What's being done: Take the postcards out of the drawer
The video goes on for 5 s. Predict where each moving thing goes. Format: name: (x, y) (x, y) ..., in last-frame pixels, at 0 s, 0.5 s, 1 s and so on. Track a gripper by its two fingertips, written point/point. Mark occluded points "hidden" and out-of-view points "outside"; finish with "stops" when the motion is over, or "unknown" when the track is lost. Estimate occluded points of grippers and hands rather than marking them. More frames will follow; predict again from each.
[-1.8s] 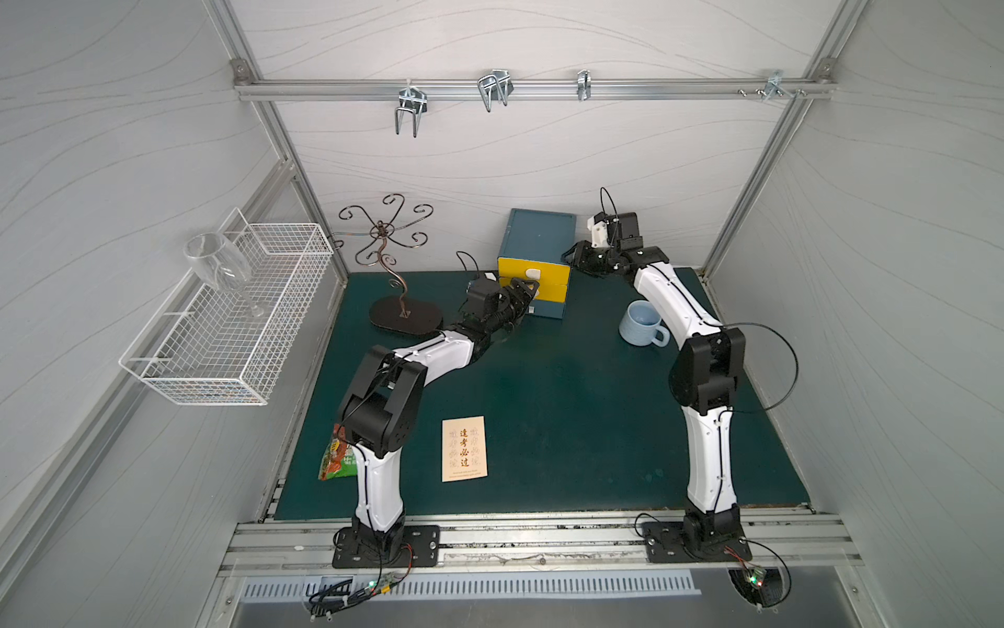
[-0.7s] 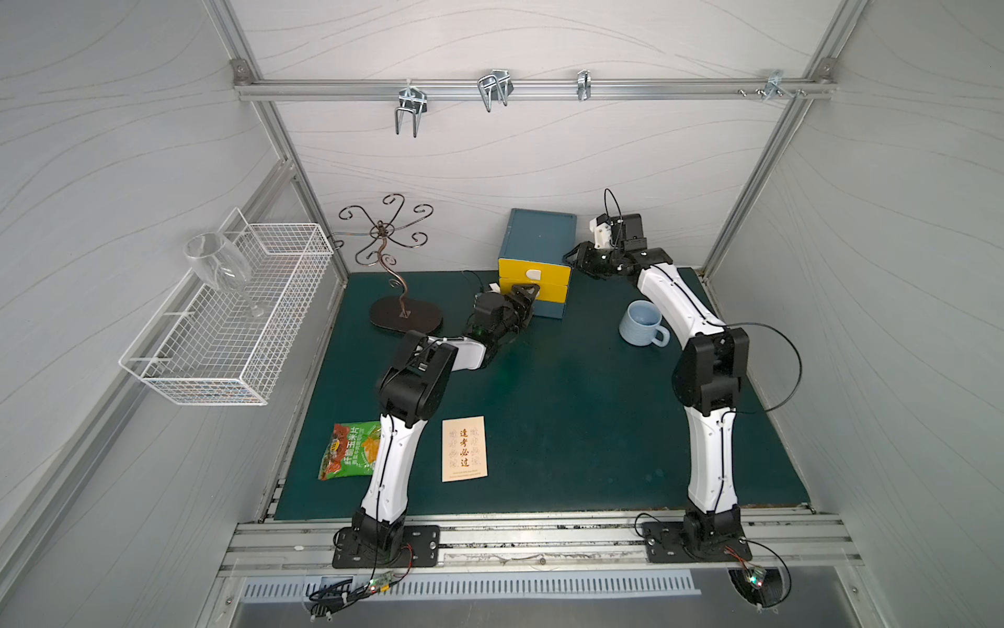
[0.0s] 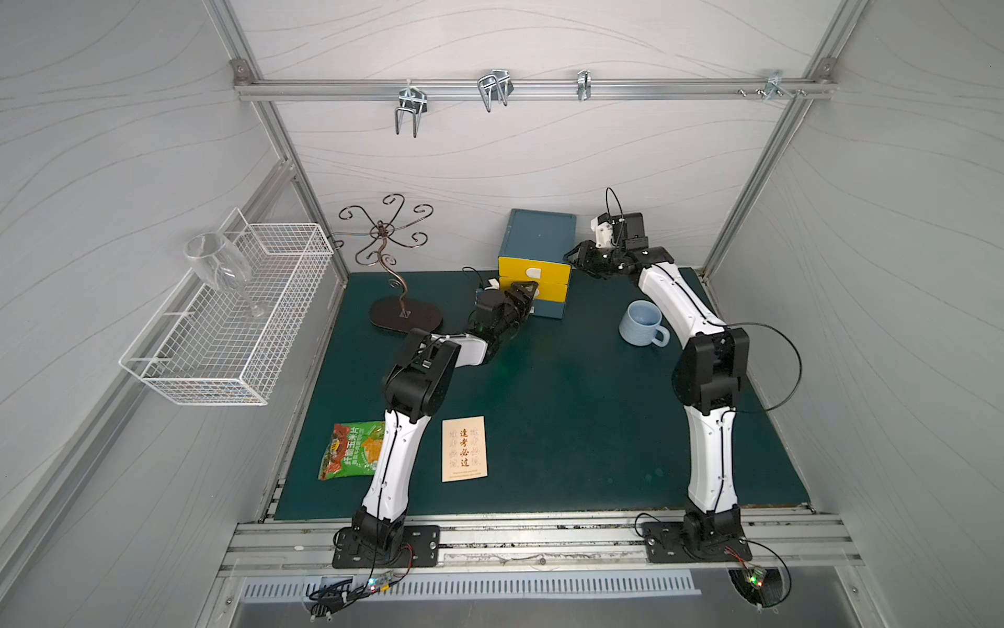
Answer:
yellow drawer: (535, 287) (535, 287) (535, 289) (533, 295) (530, 302) (529, 307) stops
robot's left gripper: (531, 300)/(536, 283) (532, 295)/(535, 282) (534, 295)/(536, 286) (529, 308)/(531, 299) (527, 324)/(530, 315) (527, 332)/(530, 323) (527, 337)/(531, 328) (526, 343)/(530, 331) (520, 340)/(527, 324) (513, 313)/(531, 299) (509, 315)/(531, 306)
robot's right gripper: (564, 259)/(573, 264) (564, 259)/(573, 264) (564, 259)/(573, 264) (564, 259)/(573, 264) (564, 259)/(573, 264) (564, 259)/(573, 264) (564, 259)/(573, 264) (564, 259)/(573, 264) (564, 259)/(576, 266) (576, 259)/(591, 268) (583, 273)/(599, 281)

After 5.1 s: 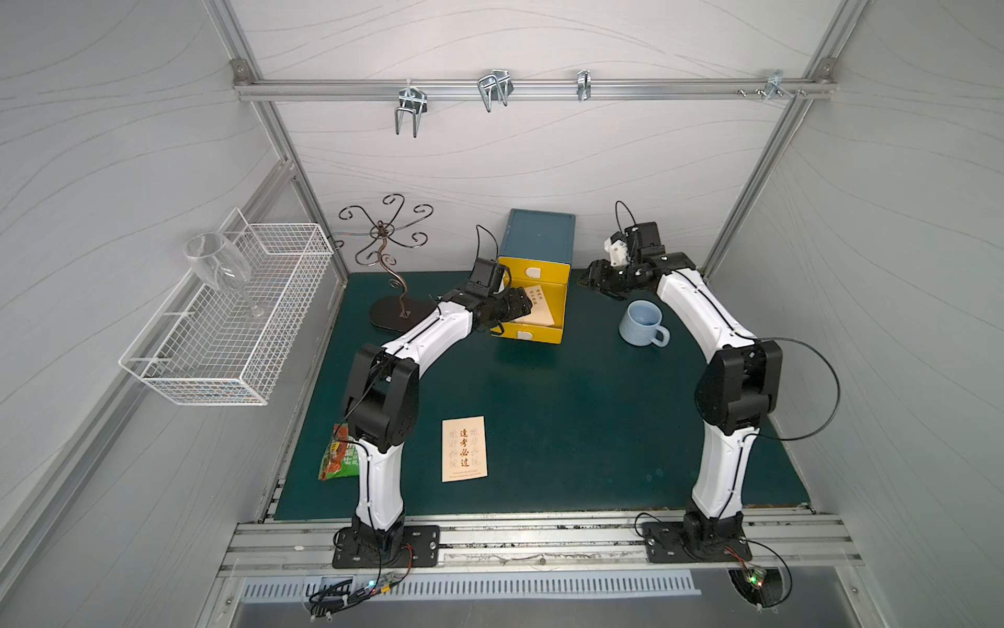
robot's right gripper: (577, 282)/(594, 289) (554, 305)/(569, 310) (555, 312)/(566, 315) (556, 313)/(564, 315) (554, 314)/(563, 316) stops

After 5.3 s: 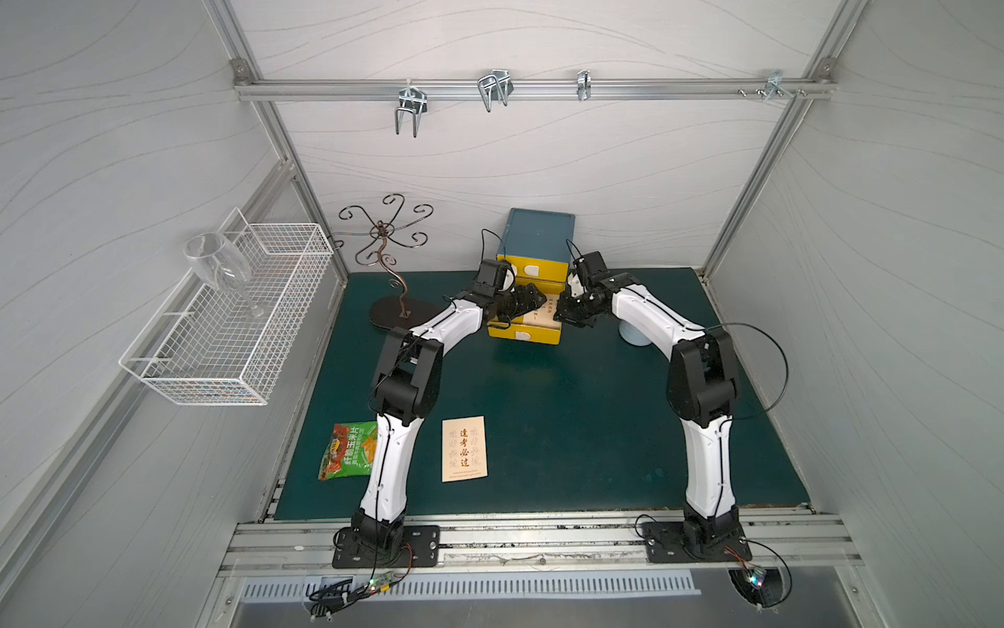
beige postcard with small characters: (540, 309) (541, 309) (543, 309) (544, 308) (541, 309) (537, 308) (535, 304) (533, 298) (531, 293) (537, 313) (546, 340)
robot's left gripper: (527, 309)/(547, 299) (529, 308)/(548, 298) (530, 306)/(547, 295) (534, 300)/(549, 288) (541, 300)/(554, 286) (535, 308)/(543, 301) (535, 305)/(536, 304) (528, 295)/(529, 294) (525, 283)/(526, 282) (522, 298)/(522, 298) (540, 329)/(540, 329)
robot's right gripper: (553, 318)/(560, 320) (555, 317)/(561, 320) (555, 317)/(562, 319) (555, 317)/(562, 319) (551, 319)/(558, 321) (549, 319)/(557, 321) (548, 318)/(557, 322) (544, 315)/(559, 321) (544, 311)/(563, 318) (586, 292)/(603, 304) (576, 347)/(583, 355)

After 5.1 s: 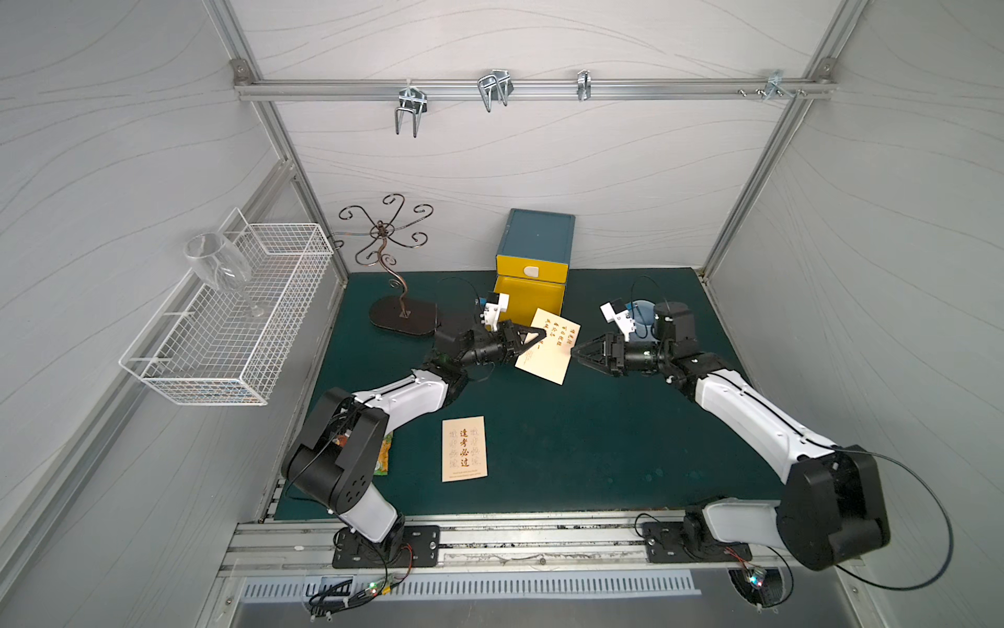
beige postcard with small characters: (547, 345) (557, 345) (560, 355) (560, 363) (546, 397) (525, 433) (517, 445) stops
robot's left gripper: (544, 333)/(545, 333) (554, 329)/(554, 329) (557, 344)/(557, 344) (550, 359)/(554, 352) (483, 357)/(497, 348) (455, 371)/(475, 361) (446, 378)/(471, 367) stops
robot's right gripper: (571, 353)/(577, 359) (562, 359)/(566, 363) (565, 352)/(565, 353) (564, 354)/(564, 354) (551, 385)/(551, 385) (520, 431)/(520, 431) (517, 439)/(517, 439) (514, 434)/(515, 435) (518, 436)/(519, 437) stops

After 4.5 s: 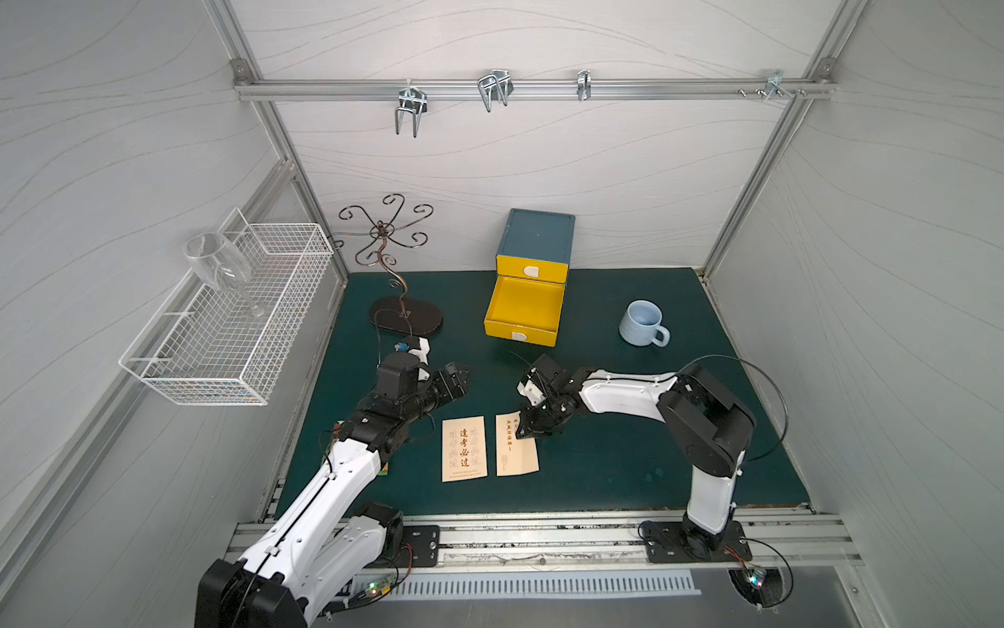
robot's left gripper: (445, 382)/(471, 370) (445, 382)/(471, 370) (444, 383)/(471, 371) (444, 384)/(471, 372) (444, 385)/(471, 373) (453, 389)/(478, 376) (476, 387)/(500, 375) (505, 357)/(528, 347) (515, 342)/(537, 333) (520, 335)/(541, 326) (525, 318)/(546, 309)
robot's right gripper: (517, 438)/(522, 438) (514, 438)/(523, 438) (515, 437)/(526, 437) (517, 438)/(533, 437) (524, 440)/(543, 439) (535, 415)/(554, 414) (580, 313)/(597, 318) (570, 268)/(585, 276) (563, 260)/(577, 269) stops

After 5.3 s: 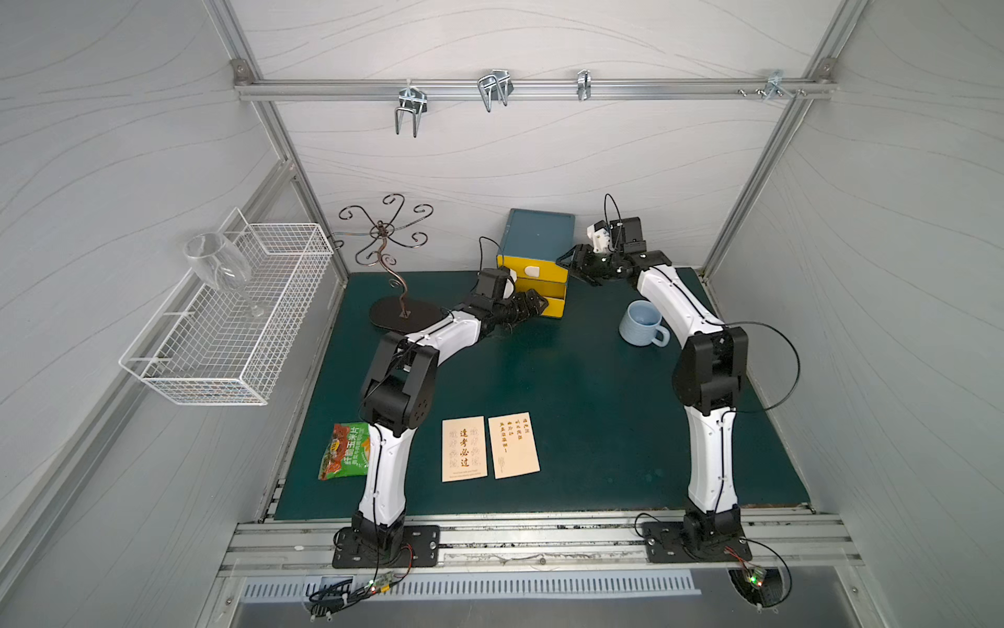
robot's left gripper: (527, 312)/(547, 302) (524, 310)/(544, 299) (509, 311)/(524, 295) (505, 315)/(518, 297) (505, 316)/(518, 298) (506, 302)/(518, 283) (505, 310)/(516, 291) (514, 314)/(523, 294) (523, 321)/(528, 302) stops

